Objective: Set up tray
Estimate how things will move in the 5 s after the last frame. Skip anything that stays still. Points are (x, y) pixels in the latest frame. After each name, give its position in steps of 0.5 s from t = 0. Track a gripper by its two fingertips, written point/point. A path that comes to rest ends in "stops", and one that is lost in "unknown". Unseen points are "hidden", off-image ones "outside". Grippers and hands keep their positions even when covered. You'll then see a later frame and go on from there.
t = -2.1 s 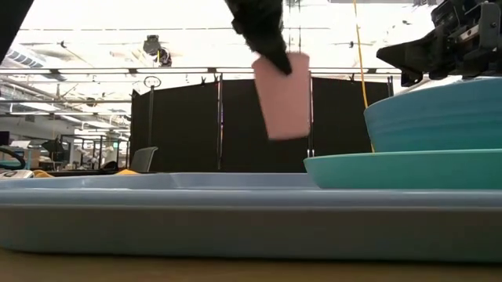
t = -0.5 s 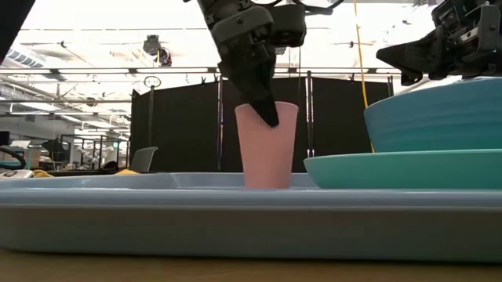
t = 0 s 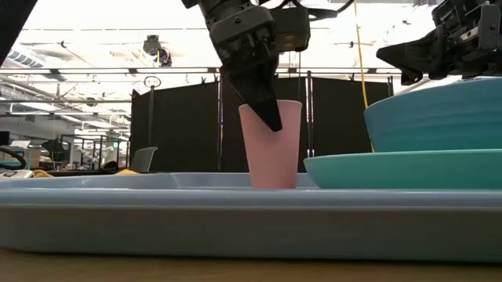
robot's left gripper: (279, 132)/(279, 130) (273, 78)/(270, 67) (195, 13)/(194, 12) (145, 103)/(145, 103) (125, 147)/(128, 146) (131, 164)/(146, 164) (125, 167)/(135, 165) (107, 191)/(118, 190) (124, 178)/(132, 177) (124, 181)/(132, 180) (128, 187)/(130, 187)
robot's right gripper: (381, 54)/(381, 54) (381, 54)/(381, 54) (384, 51)/(384, 51) (384, 51)/(384, 51) (383, 50)/(383, 50) (384, 42)/(384, 42) (384, 47)/(384, 47) stops

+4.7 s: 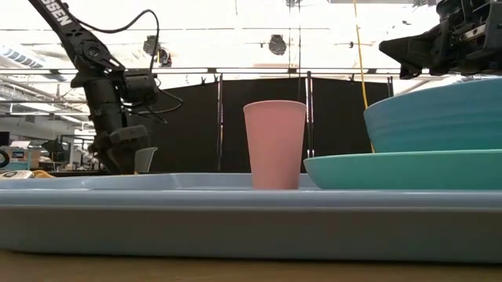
yellow cloth napkin: (89, 177) (91, 177) (165, 137) (183, 75) (168, 46) (179, 86) (169, 120) (159, 149) (154, 163) (152, 172) (152, 172)
robot's left gripper: (124, 187)/(132, 186) (136, 183)/(137, 183) (174, 98)/(174, 97) (181, 17)/(181, 16) outside outside (173, 29)/(174, 27) (161, 106)/(163, 105) (169, 127)/(173, 125) (160, 117)/(164, 114) (177, 109)/(164, 89)

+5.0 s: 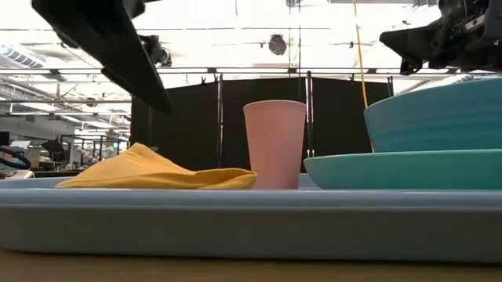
yellow cloth napkin: (152, 172) (152, 172) (152, 172) (150, 173) (132, 176) (114, 179) (118, 177) stops
robot's left gripper: (177, 109)/(164, 89) (244, 125)/(250, 131) (218, 166)/(222, 183) (216, 194)/(215, 200) (203, 206)/(202, 207) (194, 207)/(190, 209) (188, 103)/(161, 96) (54, 25)/(33, 15) (104, 25)/(100, 21) (157, 32)/(157, 31) (41, 108)/(42, 108)
robot's right gripper: (384, 39)/(384, 39) (385, 32)/(385, 32) (385, 33)/(385, 33) (385, 33)/(385, 33) (385, 36)/(385, 36) (385, 36)/(385, 36) (385, 36)/(385, 36) (384, 38)/(384, 38) (384, 38)/(384, 38) (384, 38)/(384, 38) (383, 54)/(383, 54)

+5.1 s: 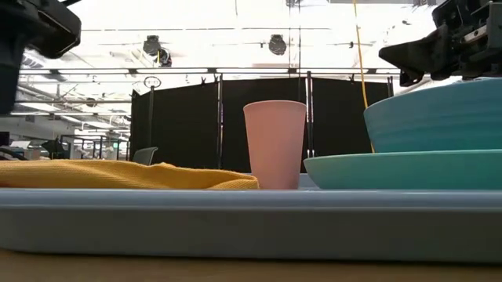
yellow cloth napkin: (118, 177) (118, 177) (118, 177) (118, 177) (118, 177) (118, 177) (118, 177) (118, 177) (123, 180) (127, 183) (127, 183)
orange-handled spoon: hidden hidden hidden hidden hidden (24, 130) (99, 108) (165, 123) (192, 164) (194, 179) (191, 182)
robot's left gripper: (11, 114)/(14, 112) outside outside outside outside outside (156, 86)/(158, 85) (227, 122)/(229, 120) (237, 168)/(240, 166) (240, 173)/(243, 172) (225, 181)/(230, 178)

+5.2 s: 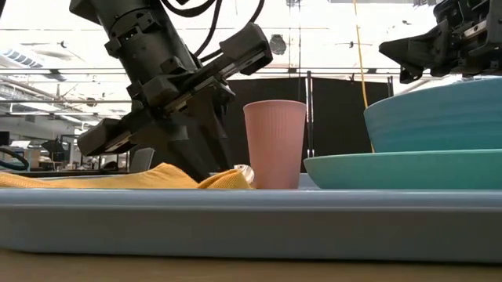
yellow cloth napkin: (127, 183) (127, 183) (127, 183) (127, 183) (127, 183) (127, 183) (127, 183) (127, 183) (127, 183) (127, 183) (138, 184)
orange-handled fork: hidden hidden hidden hidden hidden hidden hidden (59, 97) (140, 109) (146, 162) (146, 190)
robot's left gripper: (219, 185)/(236, 175) (161, 79)/(191, 48) outside outside outside outside outside (79, 96)/(81, 95) (204, 121)/(205, 120) (200, 152)/(202, 151) (178, 192)/(180, 191)

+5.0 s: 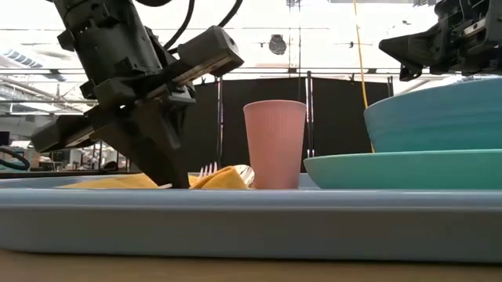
robot's left gripper: (178, 192)/(180, 191) (187, 188)/(189, 187) (170, 191)/(190, 182) (32, 88)/(53, 74) outside outside (37, 106)/(36, 101) (105, 29)/(110, 24) outside outside outside
robot's right gripper: (383, 46)/(383, 46) (383, 46)/(383, 46) (383, 46)/(383, 46) (383, 46)/(383, 46) (383, 45)/(383, 45) (383, 45)/(383, 45) (383, 45)/(383, 45) (383, 47)/(383, 47) (382, 58)/(382, 58) (382, 56)/(382, 56) (382, 52)/(382, 52)

